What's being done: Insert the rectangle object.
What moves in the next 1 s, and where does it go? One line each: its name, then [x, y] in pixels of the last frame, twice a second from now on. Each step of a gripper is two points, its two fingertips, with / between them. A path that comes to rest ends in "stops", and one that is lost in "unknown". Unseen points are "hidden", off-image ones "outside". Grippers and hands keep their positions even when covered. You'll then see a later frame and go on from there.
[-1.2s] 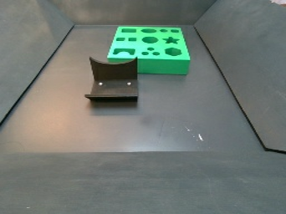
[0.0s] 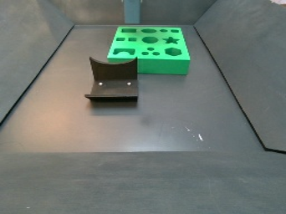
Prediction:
blue rectangular block: [132, 7] [129, 13] [128, 16]
robot gripper: [122, 2]/[142, 2] [120, 10]/[138, 10] [118, 16]/[137, 16]

